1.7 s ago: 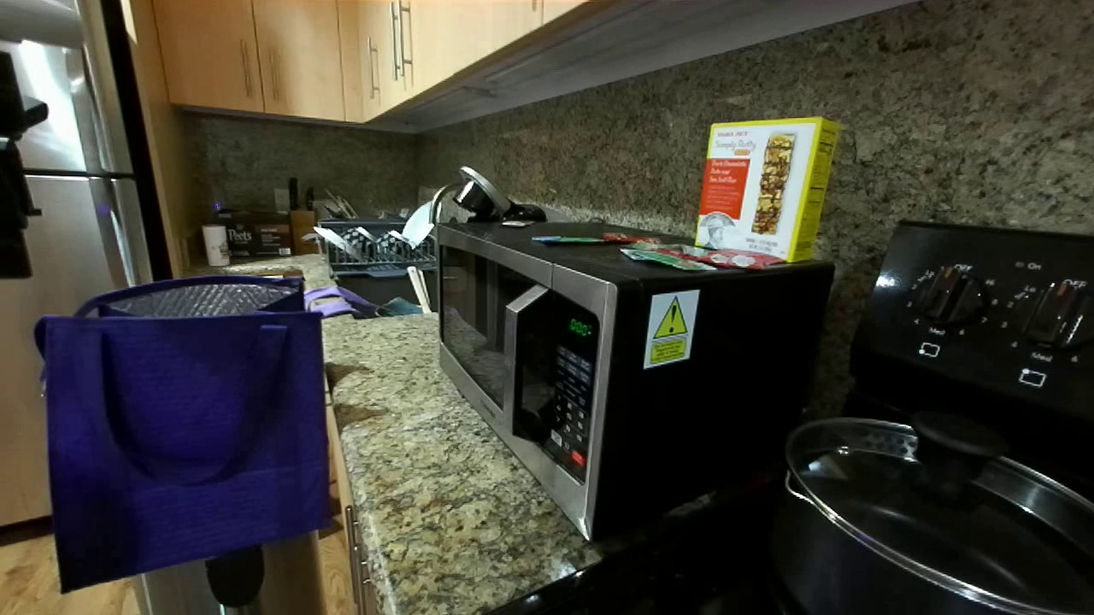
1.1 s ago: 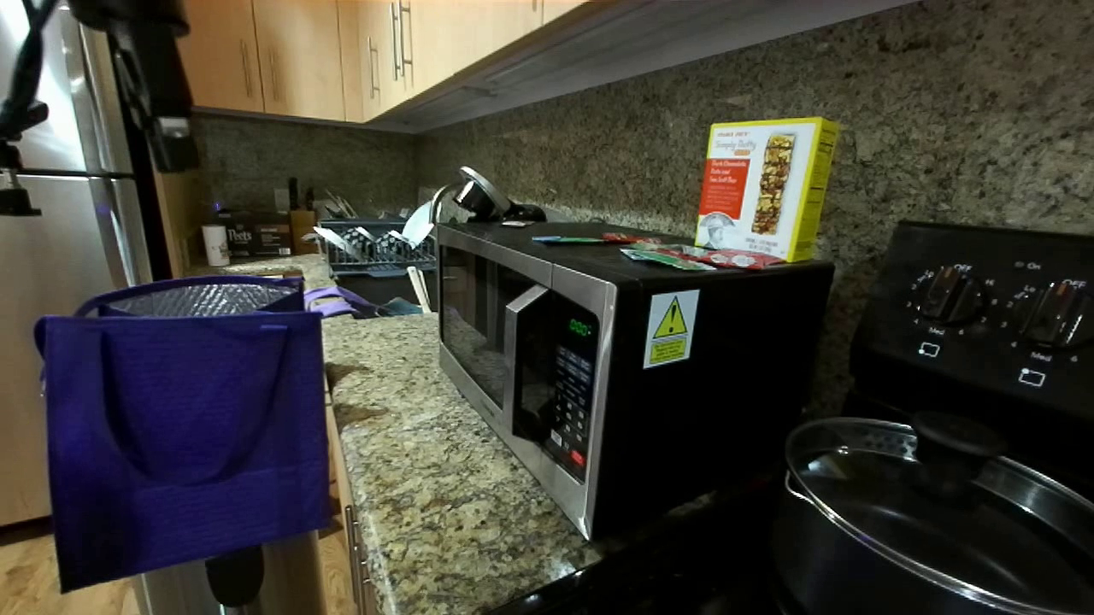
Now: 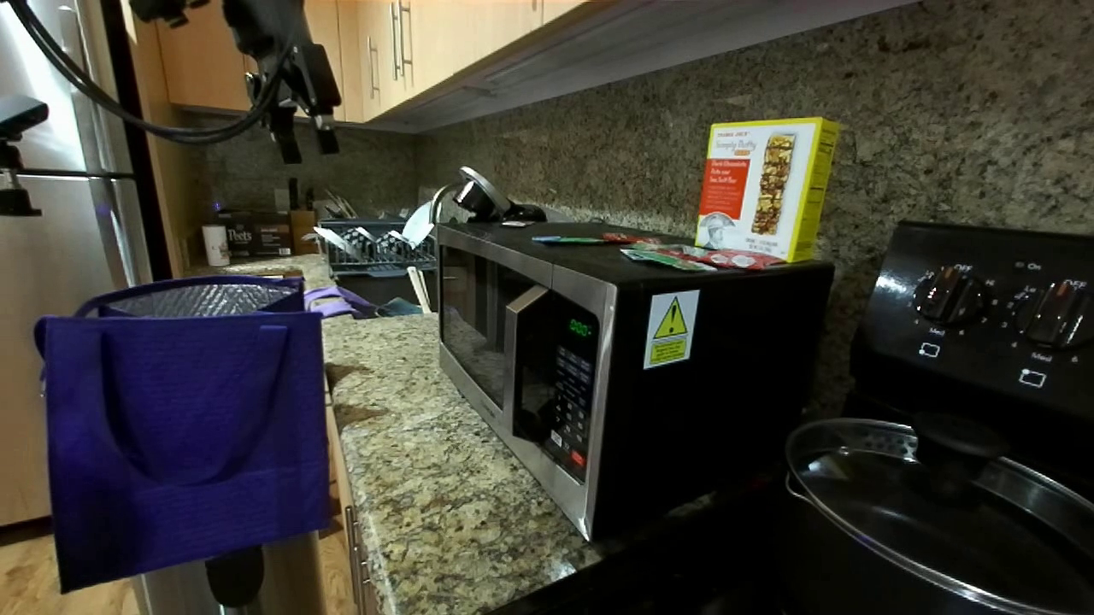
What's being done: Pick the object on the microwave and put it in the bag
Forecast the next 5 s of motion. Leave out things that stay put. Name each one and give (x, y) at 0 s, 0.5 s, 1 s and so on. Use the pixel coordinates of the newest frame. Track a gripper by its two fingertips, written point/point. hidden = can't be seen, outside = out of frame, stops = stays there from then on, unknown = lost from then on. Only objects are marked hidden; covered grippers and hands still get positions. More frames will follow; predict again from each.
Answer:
gripper: (329, 154)/(296, 164) (345, 147)/(308, 160) (410, 153)/(354, 163) (463, 180)/(410, 187) (503, 195)/(453, 202) (527, 214)/(478, 220) (536, 217)/(488, 223) (522, 224)/(495, 226) (518, 226)/(515, 226) (504, 203)/(499, 203) (450, 111)/(445, 111)

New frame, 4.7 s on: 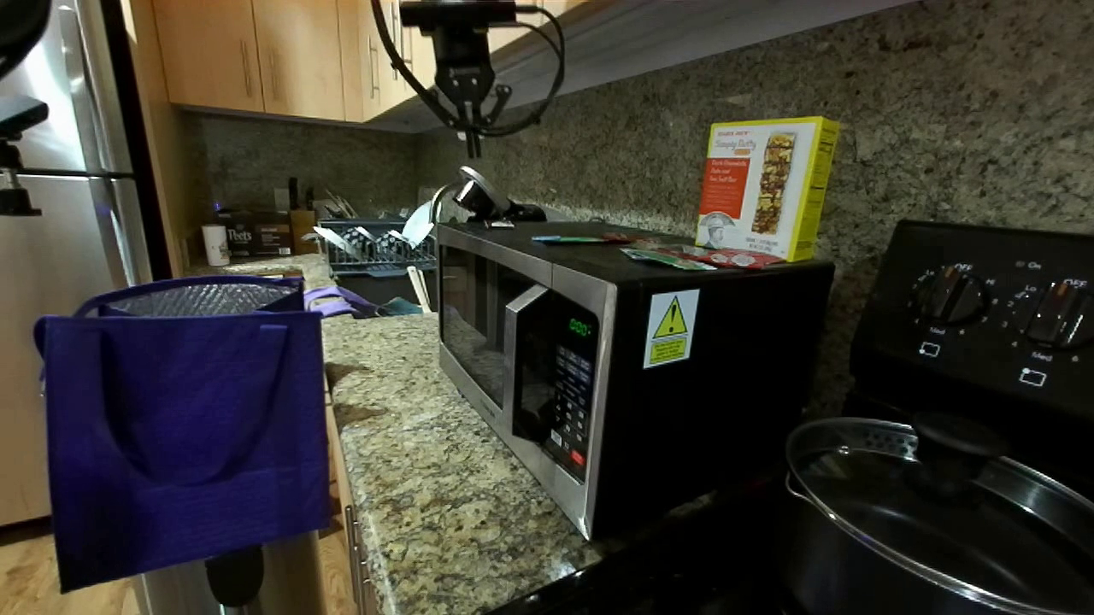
small red and white packet: (499, 224) (499, 224) (499, 224) (499, 224) (499, 224) (499, 224) (500, 224) (498, 222) (490, 213) (482, 203) (415, 193)
gripper: (478, 157)/(473, 157) (449, 107)/(438, 108) (471, 165)/(432, 167) (504, 207)/(451, 213) (512, 223)/(462, 231) (519, 221)/(468, 229) (526, 228)/(493, 232) (520, 229)/(513, 229) (515, 227)/(511, 227) (493, 191)/(488, 191) (428, 168)/(423, 168)

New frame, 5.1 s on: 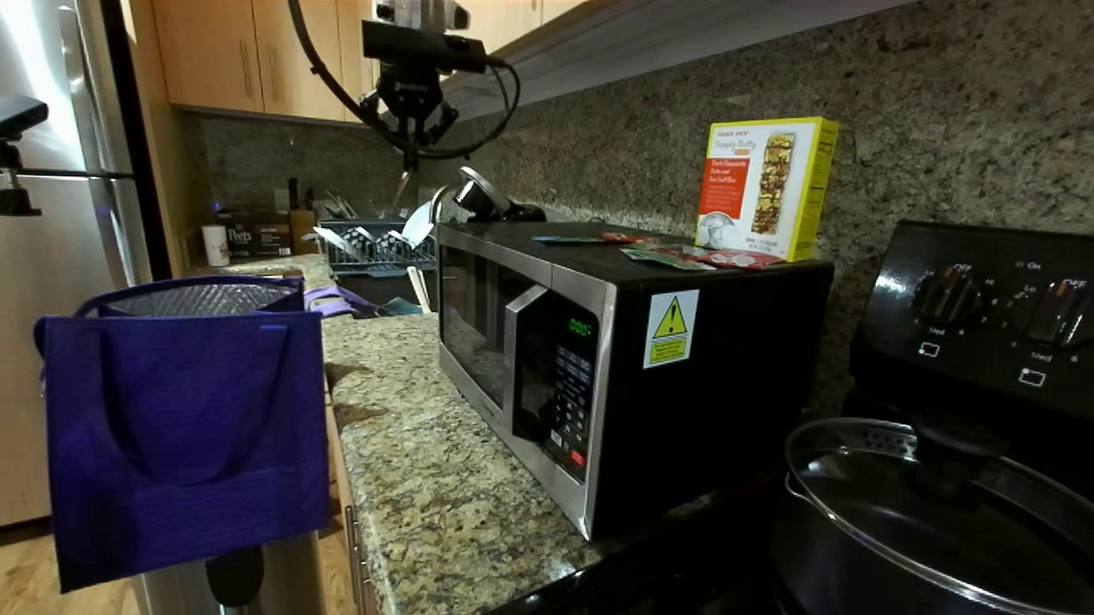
small red and white packet: (403, 191) (303, 210) (205, 232) (190, 278) hidden hidden hidden hidden hidden hidden hidden
gripper: (415, 171)/(410, 170) (322, 184)/(317, 184) (227, 208)/(221, 207) (194, 250)/(188, 251) (219, 314)/(214, 316) (242, 332)/(208, 342) (256, 284)/(192, 296) (321, 178)/(253, 187) (424, 100)/(351, 114) (443, 154)/(379, 156) (467, 180)/(425, 172)

